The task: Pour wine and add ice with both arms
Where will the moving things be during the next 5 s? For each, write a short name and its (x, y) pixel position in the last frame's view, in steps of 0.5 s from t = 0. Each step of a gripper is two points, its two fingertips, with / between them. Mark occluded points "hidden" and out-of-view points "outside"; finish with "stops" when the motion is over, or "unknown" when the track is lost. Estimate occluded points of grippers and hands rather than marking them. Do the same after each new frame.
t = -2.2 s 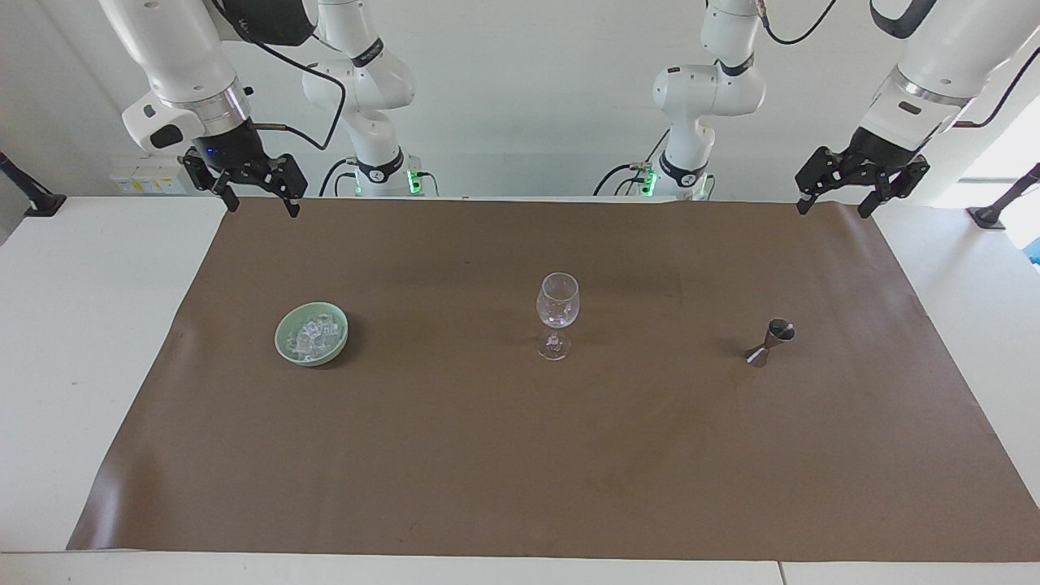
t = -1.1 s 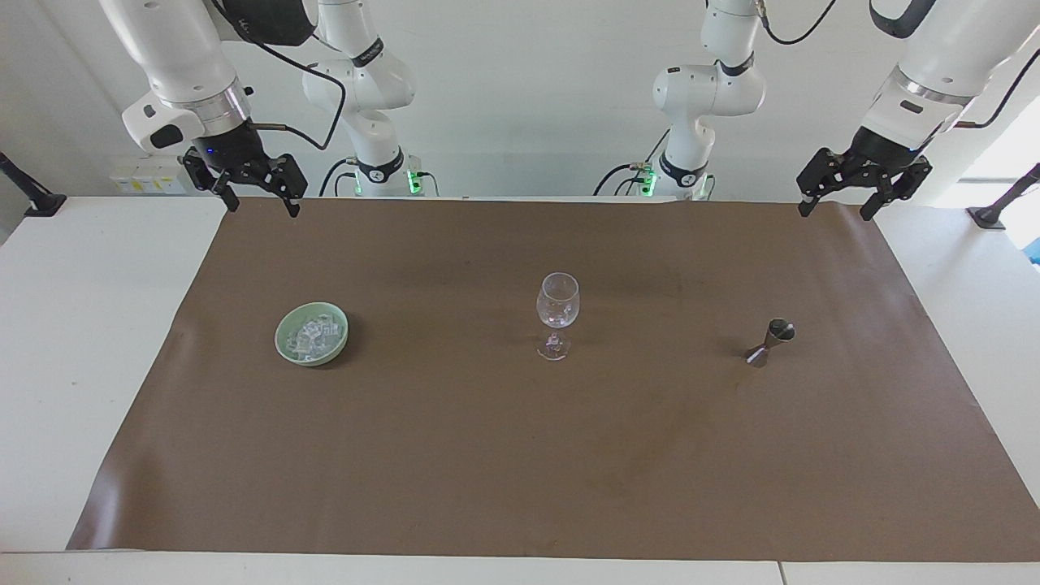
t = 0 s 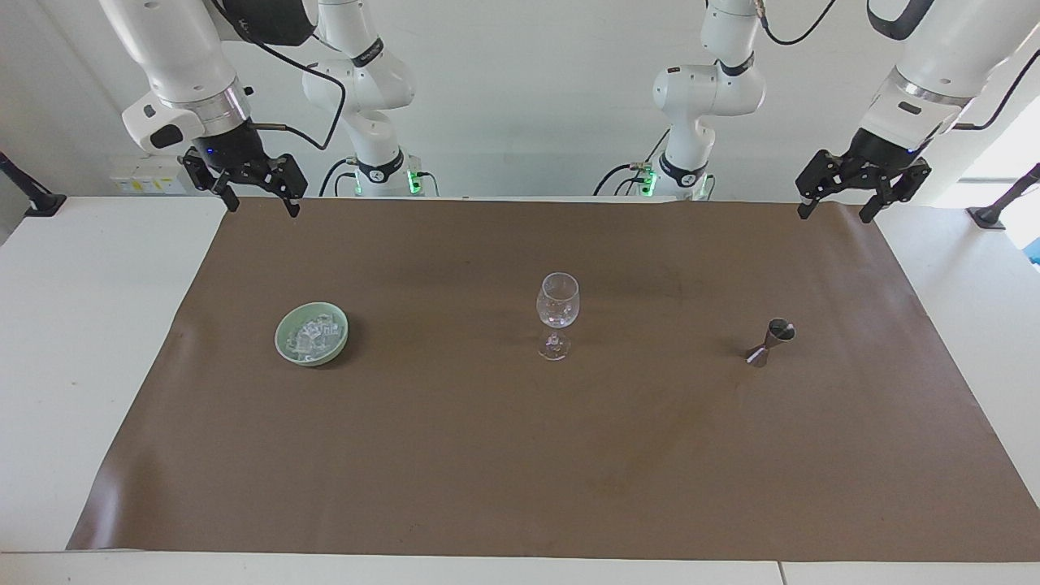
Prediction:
robot's left gripper: (806, 215)/(863, 218) (804, 216)/(861, 220) (805, 217)/(862, 220) (806, 218)/(863, 221) (807, 219)/(865, 222) (807, 218)/(865, 221) (809, 239)/(867, 243) (811, 274)/(861, 272) (804, 296)/(844, 286) (800, 309)/(828, 288) (816, 324)/(829, 296)

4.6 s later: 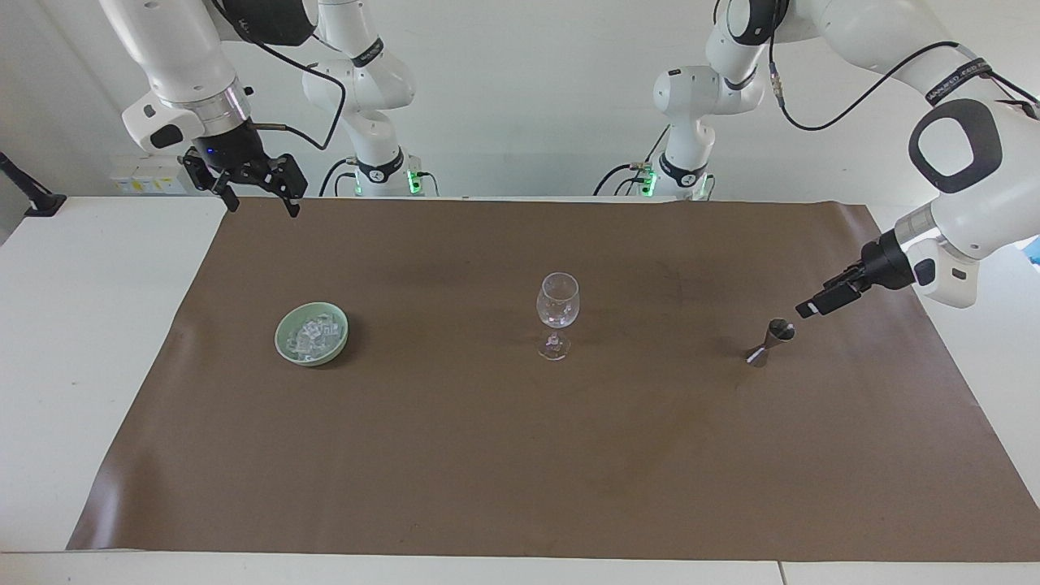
robot's left gripper: (803, 312)/(828, 290) (820, 327)/(830, 299) (837, 340)/(835, 307) (845, 362)/(832, 325) (832, 365)/(818, 327) (816, 368)/(802, 330) (806, 367)/(789, 329) (803, 362)/(782, 327) (796, 365)/(771, 330) (790, 366)/(762, 331) (783, 364)/(755, 328)

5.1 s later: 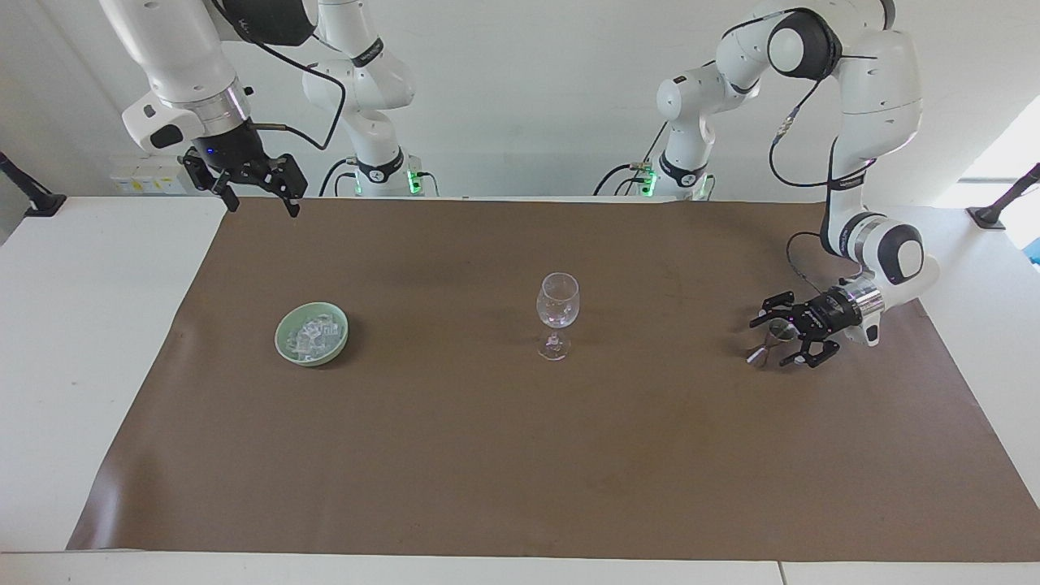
metal jigger: (770, 341) (770, 341) (770, 341) (770, 341) (770, 341) (770, 341) (770, 341) (767, 338) (772, 338) (784, 330) (791, 321)
robot's left gripper: (783, 363)/(754, 328) (786, 362)/(756, 327) (788, 360)/(758, 325) (787, 361)/(757, 326) (785, 361)/(755, 326) (781, 361)/(752, 327) (770, 356)/(753, 337) (764, 351)/(757, 344) (767, 351)/(761, 344) (781, 346)/(774, 338) (792, 336)/(785, 328)

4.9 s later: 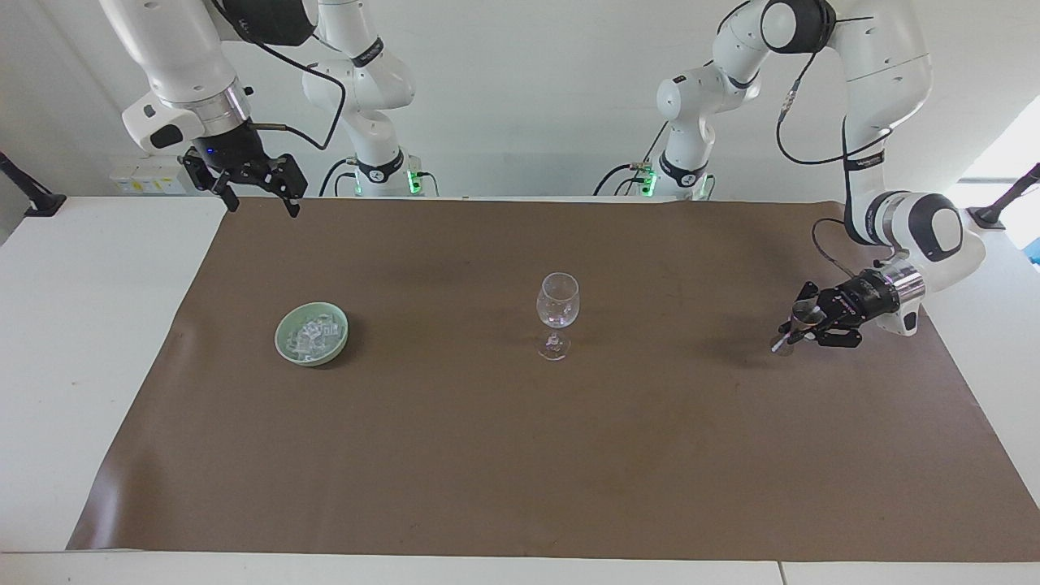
metal jigger: (795, 325) (772, 305) (739, 289) (691, 282) (649, 283) (620, 284) (605, 287) (596, 290) stops
robot's left gripper: (791, 340)/(784, 331) (776, 320)/(769, 311) (733, 299)/(728, 288) (684, 298)/(680, 287) (641, 298)/(637, 289) (615, 299)/(612, 290) (601, 301)/(600, 292) (589, 303)/(589, 296) (587, 305)/(587, 298) (593, 305)/(594, 298) (596, 305)/(597, 298)

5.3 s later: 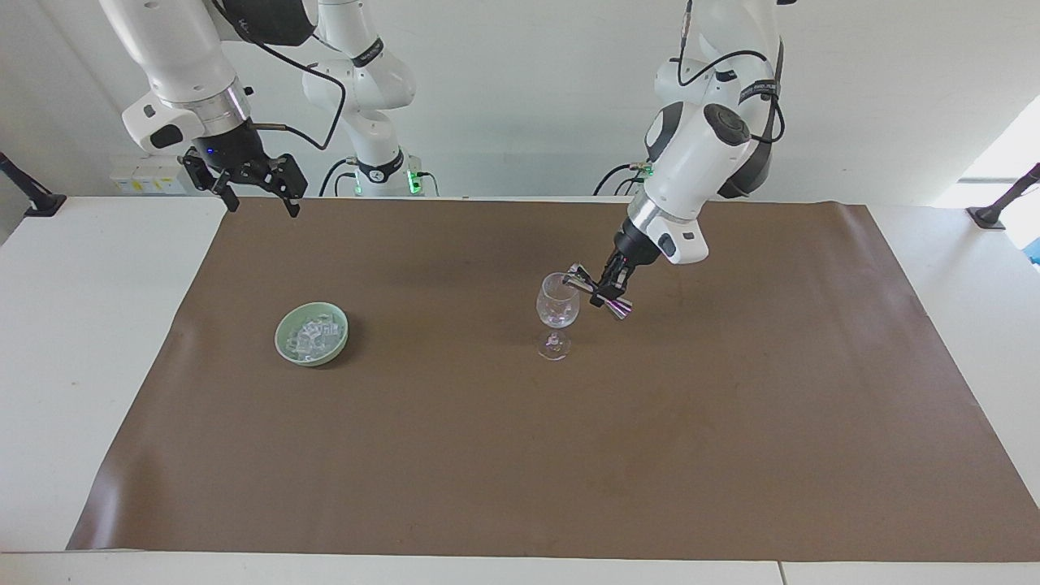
metal jigger: (598, 292) (601, 292) (600, 292) (597, 292) (595, 293) (593, 294) (590, 294) (591, 296) (599, 300) (601, 302) (617, 305)
robot's left gripper: (596, 305)/(597, 298) (600, 305)/(602, 299) (600, 305)/(603, 299) (597, 306)/(601, 301) (597, 307)/(602, 303) (593, 306)/(599, 302) (589, 305)/(596, 301) (592, 306)/(598, 303) (599, 314)/(604, 309) (600, 315)/(603, 310) (612, 317)/(615, 312)

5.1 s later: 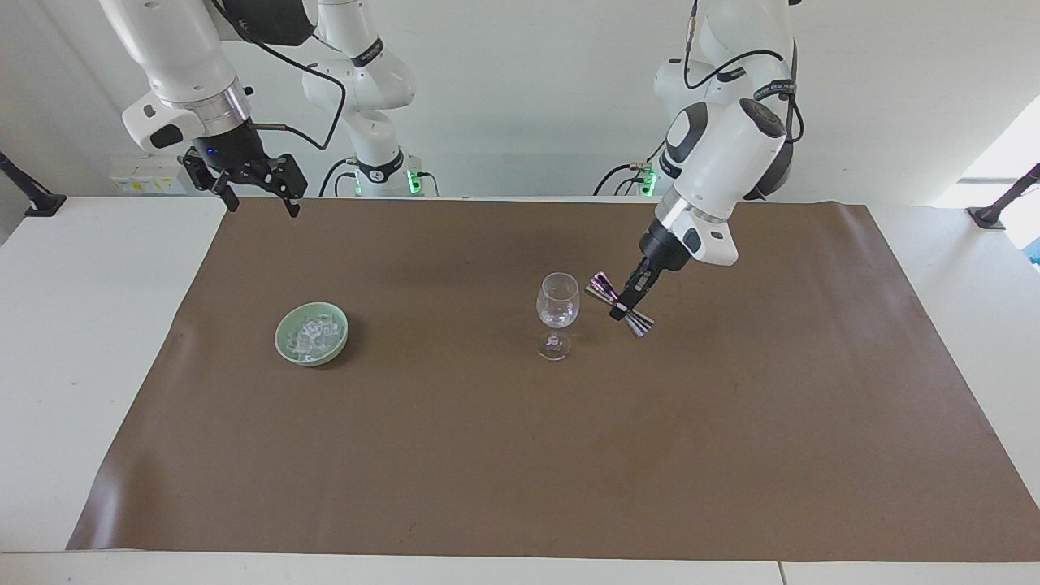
metal jigger: (619, 305) (653, 309) (691, 308) (721, 305) (744, 302) (765, 307) (784, 318) (784, 320) (779, 322) (772, 332) (760, 340)
robot's left gripper: (615, 317)/(618, 312) (650, 322)/(651, 316) (692, 322)/(690, 315) (719, 320)/(715, 313) (746, 315)/(741, 307) (760, 321)/(753, 313) (782, 336)/(773, 328) (782, 335)/(773, 328) (777, 337)/(768, 330) (772, 348)/(763, 341) (758, 356)/(749, 349)
robot's right gripper: (237, 207)/(293, 213) (240, 210)/(297, 212) (258, 242)/(314, 238) (269, 270)/(322, 259) (280, 303)/(330, 288) (289, 334)/(337, 319) (287, 338)/(325, 325) (297, 336)/(324, 327) (302, 336)/(321, 329) (305, 334)/(315, 330) (306, 321)/(318, 319)

